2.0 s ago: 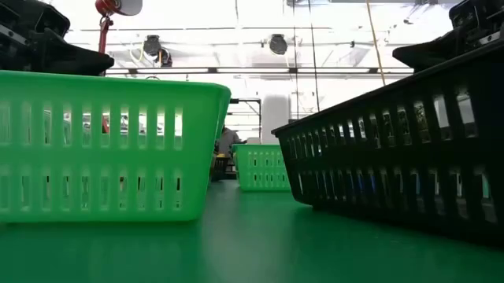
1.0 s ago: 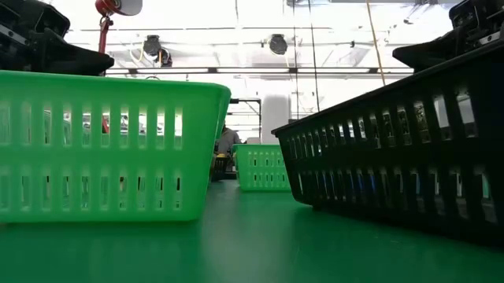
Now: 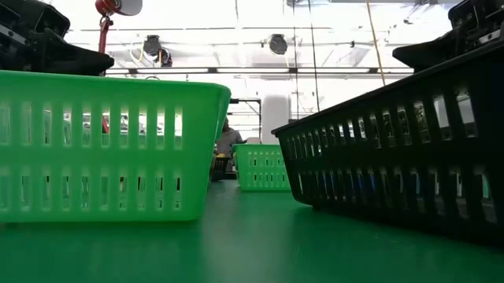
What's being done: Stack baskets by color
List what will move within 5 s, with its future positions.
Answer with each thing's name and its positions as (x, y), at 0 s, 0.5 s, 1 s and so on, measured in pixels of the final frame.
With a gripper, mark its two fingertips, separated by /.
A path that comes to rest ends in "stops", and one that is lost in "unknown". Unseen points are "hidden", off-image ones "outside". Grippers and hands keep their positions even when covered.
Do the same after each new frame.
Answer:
robot's left gripper: (110, 60)/(106, 58) (110, 61)/(106, 58) (111, 59)/(107, 56) (111, 58)/(107, 55) (111, 58)/(107, 55) (116, 45)/(113, 41) outside outside outside outside outside
robot's right gripper: (395, 57)/(395, 57) (391, 42)/(391, 42) outside outside outside outside outside outside outside outside (268, 30)/(268, 30)

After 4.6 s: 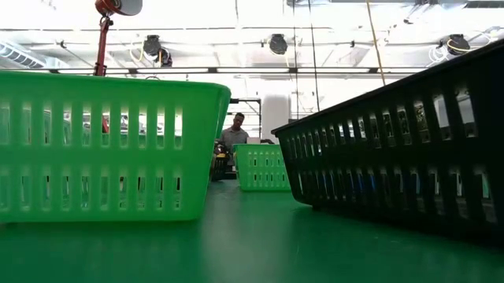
blue plastic basket: hidden hidden hidden hidden hidden hidden hidden (264, 71) (269, 49) (272, 46) (272, 50)
robot's left gripper: outside outside outside outside outside outside outside (193, 2)/outside (234, 28)/(243, 17) (243, 41)/(250, 35) (253, 47)/(254, 47)
robot's right gripper: outside (269, 52)/(269, 52) (283, 124)/(284, 125) (297, 148)/(294, 149) (282, 149)/(283, 151) (283, 166)/(285, 165) (284, 128)/(284, 128) (275, 69)/(275, 68) (279, 54)/(279, 54) (282, 53)/(282, 53) (277, 54)/(277, 54)

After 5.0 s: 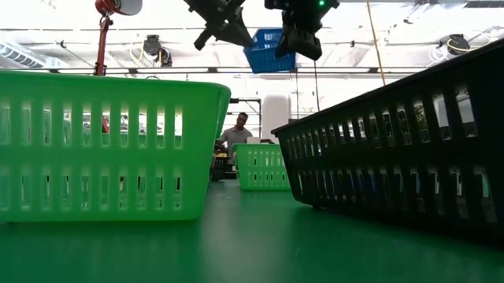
blue plastic basket: (272, 50) (272, 62) (255, 73) (251, 74) (252, 74) (253, 76) (254, 78) (260, 77) (274, 66) (319, 37) (354, 53)
robot's left gripper: (253, 47)/(254, 47) (249, 55)/(249, 55) (230, 69)/(230, 69) (232, 57)/(232, 57) (231, 61)/(232, 61) (231, 64)/(232, 64) (232, 63)/(233, 63) (237, 60)/(240, 58) (216, 28)/(228, 16) (201, 17)/(208, 4) (199, 4)/outside
robot's right gripper: (277, 54)/(277, 54) (264, 52)/(268, 46) (260, 23)/(272, 27) (278, 21)/(288, 26) (271, 46)/(278, 50) (270, 51)/(277, 53) (276, 63)/(277, 63) (279, 68)/(280, 68) (288, 53)/(288, 54) (324, 47)/(324, 47) (337, 58)/(337, 59)

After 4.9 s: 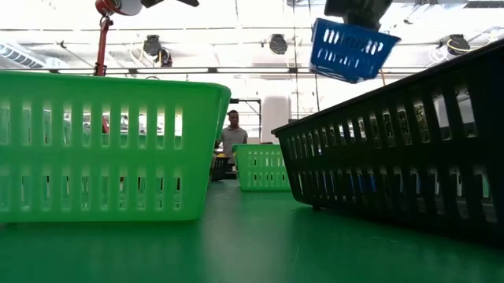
blue plastic basket: (353, 50) (358, 63) (364, 76) (373, 109) (383, 130) (383, 131) (367, 118) (364, 136) (365, 150) (366, 160) (366, 167)
robot's left gripper: (199, 5)/outside (203, 6)/outside (205, 13)/outside (222, 19)/(230, 5) (224, 19)/(232, 5) (224, 20)/(232, 6) (225, 19)/(232, 6) (225, 19)/(232, 5) (225, 20)/(232, 7) (225, 21)/(232, 8) (219, 26)/(226, 14)
robot's right gripper: (337, 57)/(337, 57) (336, 70)/(336, 71) (342, 92)/(342, 92) (350, 118)/(350, 118) (355, 137)/(354, 137) (359, 132)/(359, 133) (341, 115)/(341, 116) (344, 140)/(344, 141) (350, 146)/(350, 146) (351, 146)/(350, 147) (353, 137)/(351, 147)

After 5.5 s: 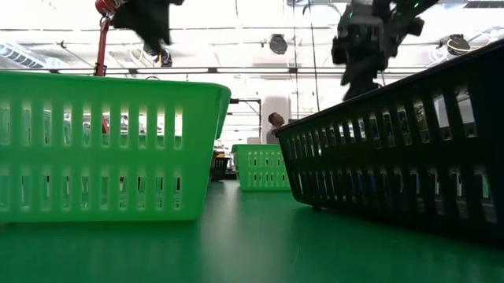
black plastic basket: (202, 168) (202, 168) (202, 168) (202, 168) (202, 168) (202, 168) (202, 168) (201, 166) (193, 140) (188, 82) (188, 41)
robot's left gripper: (159, 55)/(168, 46) (124, 80)/(133, 73) (150, 102)/(161, 96) (183, 110)/(198, 102) (204, 130)/(214, 128) (180, 149)/(191, 148) (180, 156)/(189, 154) (179, 161)/(180, 161) (175, 130)/(175, 130) (173, 74)/(173, 73) (167, 28)/(168, 27)
robot's right gripper: (340, 85)/(342, 99) (329, 31)/(333, 49) (331, 23)/(336, 42) (330, 28)/(334, 46) (330, 42)/(333, 57) (339, 47)/(340, 61) (341, 50)/(342, 64) (341, 49)/(342, 62) (339, 47)/(339, 60) (337, 51)/(339, 64) (330, 41)/(333, 55)

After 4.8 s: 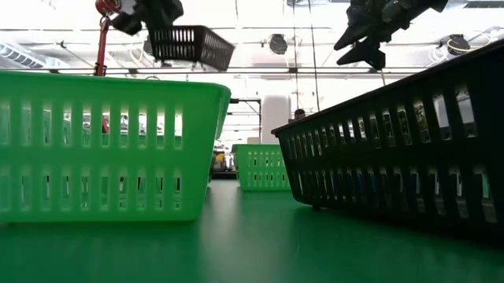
black plastic basket: (191, 47) (184, 32) (171, 80) (163, 113) (159, 122) (138, 151) (135, 156) hidden hidden hidden hidden
robot's left gripper: (171, 42)/(171, 41) (161, 25)/(161, 25) (154, 76)/(155, 76) (143, 115)/(144, 114) (152, 122)/(152, 122) (143, 143)/(145, 142) (142, 147)/(149, 144) (140, 140)/(155, 130) (149, 107)/(159, 97) (168, 70)/(173, 57) (142, 46)/(144, 27)
robot's right gripper: (334, 48)/(337, 62) (334, 15)/(335, 33) outside/(345, 5) outside/(346, 3) outside/(346, 3) outside/(343, 10) outside/(341, 15) (351, 5)/(350, 25) outside/(382, 7) (347, 8)/(355, 31) (422, 17)/(427, 33)

